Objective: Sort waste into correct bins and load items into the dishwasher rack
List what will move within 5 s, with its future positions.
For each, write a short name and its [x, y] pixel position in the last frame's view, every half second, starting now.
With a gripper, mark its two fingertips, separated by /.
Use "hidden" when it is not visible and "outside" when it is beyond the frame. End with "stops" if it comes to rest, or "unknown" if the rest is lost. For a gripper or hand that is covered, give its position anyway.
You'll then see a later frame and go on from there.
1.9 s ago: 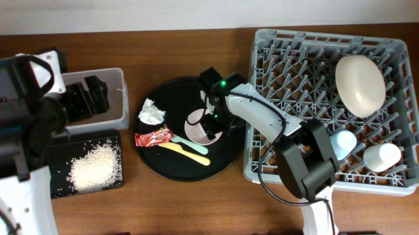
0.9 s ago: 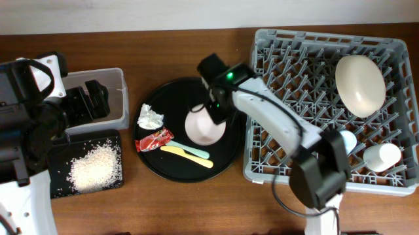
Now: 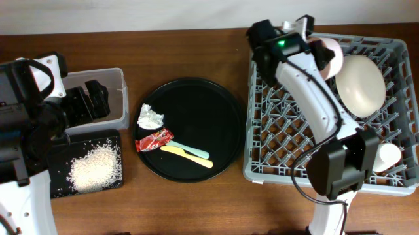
pink bowl: [327, 57] [327, 68] [328, 74] [330, 78] [329, 76] [328, 76] [327, 76] [328, 75] [331, 74] [334, 76] [336, 79]
robot's right gripper: [333, 55]/[333, 55] [332, 66]/[332, 66] [332, 72]/[333, 72] [335, 75]/[335, 75] [332, 78]/[333, 78] [326, 78]/[326, 78] [327, 76]/[327, 76] [309, 79]/[309, 79] [331, 78]/[331, 78] [340, 81]/[340, 81] [342, 83]/[343, 83]

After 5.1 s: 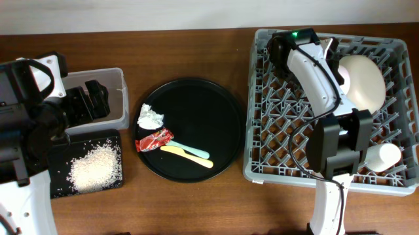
pink bowl: [336, 80] [333, 80] [320, 79] [315, 83] [302, 95] stops
robot's right gripper: [342, 83]/[342, 83] [336, 82]/[336, 82] [320, 85]/[324, 83] [312, 86]/[313, 86] [296, 90]/[296, 90] [263, 68]/[272, 67] [275, 63]/[305, 59] [190, 136]/[200, 126] [180, 159]/[187, 146] [184, 162]/[188, 153] [187, 160]/[189, 156]

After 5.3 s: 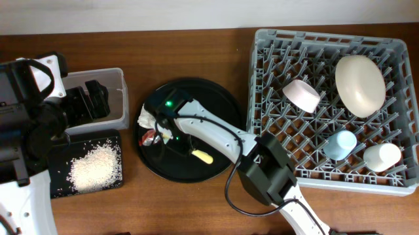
yellow plastic knife: [187, 147] [239, 100] [266, 91] [262, 110] stops
mint green plastic fork: hidden hidden [184, 148] [184, 148] [184, 148] [186, 149] [191, 149] [194, 148] hidden hidden hidden
crumpled white tissue: [150, 117] [150, 117] [150, 117] [150, 117] [150, 117] [149, 121] [148, 129] [149, 135] stops
red wrapper: [157, 135] [157, 135] [157, 135] [157, 135] [157, 135] [157, 139] [160, 145] [164, 148] stops
robot's right gripper: [189, 150]/[191, 147] [242, 81]/[246, 80] [262, 83]/[271, 84] [218, 100]/[229, 94] [186, 153]/[193, 142] [185, 157]/[189, 149] [190, 144]/[195, 137] [194, 136]/[203, 120] [189, 166]/[194, 149] [195, 157]/[196, 153] [192, 153]/[194, 147]

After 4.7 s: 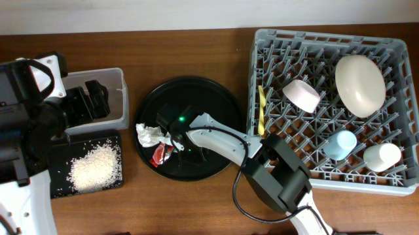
mint green plastic fork: hidden hidden [198, 148] [206, 147] [231, 111] [262, 93] [255, 111] [253, 111] stops
crumpled white tissue: [149, 135] [149, 135] [149, 140] [152, 145] [152, 146] [152, 146] [151, 146] [148, 146] stops
red wrapper: [164, 149] [164, 149] [169, 155] [176, 160] [177, 160] [177, 160] [176, 160] [172, 159] stops
robot's left gripper: [65, 103]/[105, 91] [65, 103]/[105, 91] [65, 103]/[105, 91] [65, 103]/[105, 91] [65, 103]/[105, 91] [65, 103]/[105, 91] [65, 103]/[105, 91] [65, 103]/[105, 91] [65, 103]/[105, 91] [67, 88]/[107, 77] [124, 128]/[153, 120]
robot's right gripper: [197, 156]/[198, 153] [187, 157]/[194, 142] [198, 151]/[200, 148] [207, 147]/[207, 147] [224, 103]/[225, 103] [271, 90]/[272, 90] [232, 101]/[252, 97] [175, 158]/[187, 139] [193, 147]/[208, 130] [278, 65]/[316, 70] [276, 68]/[314, 73]

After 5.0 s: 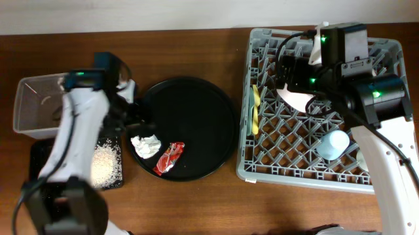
crumpled white tissue: [146, 146] [146, 142] [143, 118] [128, 118] [113, 117] [98, 117] stops
red wrapper: [169, 159] [169, 159] [172, 160] [172, 160] [172, 160] [172, 160] [157, 127] [96, 106] [67, 110] [62, 108] [62, 108]
robot's left gripper: [126, 131]/[155, 123] [141, 154]/[155, 151] [140, 124]/[140, 124] [80, 104]/[101, 95] [114, 122]/[141, 115] [154, 165]/[180, 167] [164, 152]/[164, 152] [84, 96]/[84, 96] [55, 108]/[87, 88] [14, 118]/[56, 86] [17, 152]/[61, 119]
robot's right gripper: [276, 69]/[314, 73] [276, 69]/[314, 73] [276, 70]/[314, 74] [276, 70]/[314, 74] [276, 70]/[314, 75] [277, 71]/[314, 75] [277, 75]/[314, 79] [277, 75]/[314, 79] [276, 75]/[314, 79] [271, 55]/[308, 56] [274, 69]/[311, 63]

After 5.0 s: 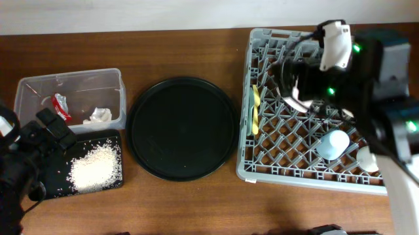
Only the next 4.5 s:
robot's left gripper: [17, 152]/[61, 119] [18, 152]/[62, 119] [18, 152]/[62, 119] [18, 152]/[62, 119] [18, 152]/[62, 119] [31, 94]/[75, 71] [68, 119]/[110, 111] [96, 147]/[133, 144] [103, 150]/[138, 148] [103, 150]/[138, 148]
robot's right gripper: [274, 69]/[311, 63] [269, 111]/[303, 90] [279, 151]/[312, 137] stops

